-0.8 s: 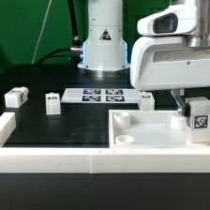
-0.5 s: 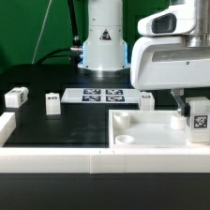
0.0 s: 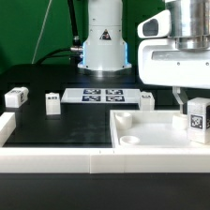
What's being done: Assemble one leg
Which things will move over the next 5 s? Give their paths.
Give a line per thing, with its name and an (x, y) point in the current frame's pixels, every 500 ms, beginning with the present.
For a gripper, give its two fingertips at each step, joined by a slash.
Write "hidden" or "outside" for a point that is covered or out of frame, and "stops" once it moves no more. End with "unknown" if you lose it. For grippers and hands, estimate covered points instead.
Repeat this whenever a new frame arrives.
gripper: (191, 114)/(208, 116) (196, 114)/(204, 118) (199, 113)/(203, 119) (191, 111)/outside (184, 115)/outside (182, 118)/outside (193, 118)/outside (190, 118)/(208, 119) (193, 116)/(205, 120) (197, 114)/(201, 120) (197, 114)/(196, 120)

